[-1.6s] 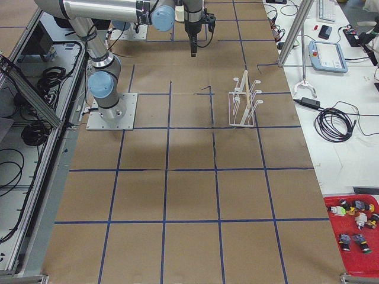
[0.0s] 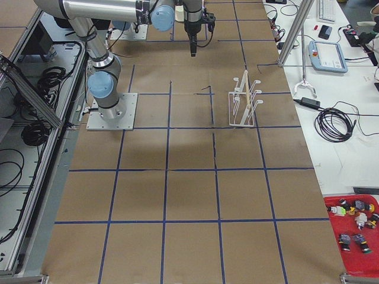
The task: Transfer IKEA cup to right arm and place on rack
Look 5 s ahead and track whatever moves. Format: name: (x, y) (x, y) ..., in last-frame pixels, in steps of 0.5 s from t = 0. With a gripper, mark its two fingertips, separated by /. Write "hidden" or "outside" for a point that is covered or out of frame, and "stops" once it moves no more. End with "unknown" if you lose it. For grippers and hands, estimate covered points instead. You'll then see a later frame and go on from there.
robot's left gripper: outside outside outside outside outside (201, 1)/(201, 8) (199, 9)/(200, 15) (199, 10)/(199, 16) (199, 13)/(199, 14) (201, 9)/(201, 10) outside
robot's right gripper: (193, 43)/(193, 56) (193, 43)/(193, 56) (193, 43)/(193, 56) (193, 43)/(193, 56) (193, 43)/(193, 56) (193, 43)/(193, 56) (193, 43)/(193, 56) (197, 44)/(197, 57) (213, 43)/(210, 57) (218, 34)/(212, 51) (212, 28)/(205, 45)

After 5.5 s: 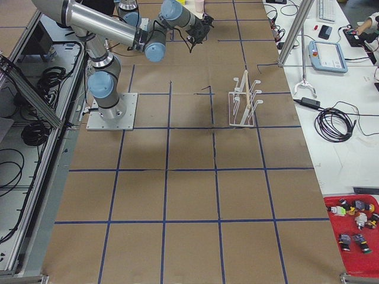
light blue cup: hidden hidden hidden (234, 0) (230, 5) (226, 11) (223, 15) (223, 17) stops
robot's left gripper: outside outside outside outside (223, 9)/(223, 9) (219, 13)/(219, 14) (218, 15)/(217, 15) stops
robot's right gripper: (213, 28)/(202, 42) (215, 25)/(205, 40) (215, 24)/(204, 38) (211, 18)/(201, 32) (211, 17)/(202, 32) (213, 20)/(204, 34) (216, 24)/(206, 37) (219, 23)/(210, 37) (222, 20)/(213, 34) (224, 17)/(214, 31) (226, 15)/(216, 28)

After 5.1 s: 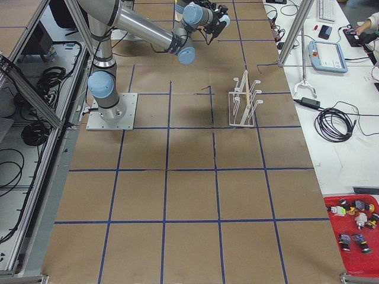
light blue cup: (223, 19) (223, 19) (223, 19) (223, 19) (224, 19) (224, 19) (224, 19) (224, 19) (227, 21) (235, 28) (244, 41)
robot's left gripper: (216, 17)/(216, 17) (216, 18)/(216, 18) (216, 18)/(216, 18) (216, 18)/(216, 18) (216, 17)/(216, 18) (217, 17)/(216, 17) (221, 15)/(213, 16) (225, 8)/(213, 10) outside/(217, 1) outside/(230, 1) (239, 4)/(238, 9)
robot's right gripper: (226, 15)/(216, 28) (229, 14)/(218, 27) (230, 14)/(220, 27) (230, 15)/(220, 28) (229, 16)/(222, 26) (230, 15)/(222, 25) (230, 15)/(222, 24) (230, 15)/(223, 24) (235, 19)/(228, 29) (245, 25)/(239, 36) (251, 34)/(250, 47)

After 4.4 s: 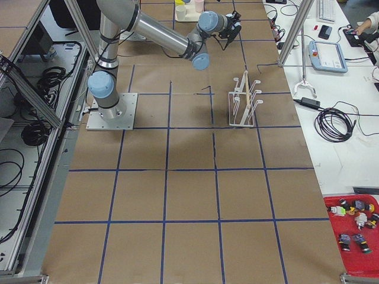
light blue cup: (233, 25) (241, 38) (250, 51) (259, 64) (263, 70) (262, 74) (260, 77) (258, 80) (257, 83) (256, 86) (256, 86)
robot's left gripper: outside/(228, 0) (239, 2)/(237, 6) (234, 6)/(234, 13) outside/(216, 0) outside outside outside outside outside (182, 3)/(182, 9) (182, 7)/(181, 14)
robot's right gripper: (243, 24)/(237, 34) (250, 30)/(247, 43) (256, 48)/(258, 59) (264, 58)/(267, 68) (267, 64)/(271, 73) (267, 67)/(270, 76) (264, 71)/(267, 80) (261, 71)/(265, 83) (261, 68)/(265, 80) (260, 49)/(265, 62) (251, 31)/(253, 48)

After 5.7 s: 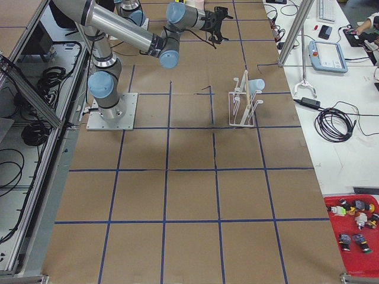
cream white cup: hidden hidden hidden hidden hidden hidden hidden (232, 4) (225, 11) (222, 15) (221, 17)
robot's left gripper: (182, 9)/(182, 14) (183, 12)/(183, 12) (190, 4)/(190, 4) outside outside outside outside (227, 4)/(227, 4) (219, 12)/(219, 12) (215, 17)/(214, 17) (214, 18)/(214, 18)
robot's right gripper: (232, 20)/(227, 39) (226, 13)/(220, 31) (227, 13)/(219, 30) (227, 15)/(219, 31) (227, 16)/(219, 31) (227, 16)/(219, 32) (226, 22)/(217, 37) stops

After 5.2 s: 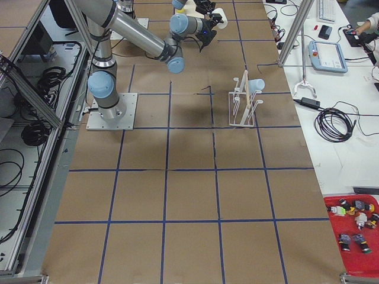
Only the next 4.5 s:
robot's right gripper: (223, 23)/(214, 35) (219, 19)/(210, 31) (222, 15)/(212, 27) (226, 15)/(216, 27) (228, 15)/(218, 28) (228, 15)/(218, 28) (227, 15)/(218, 27) stops

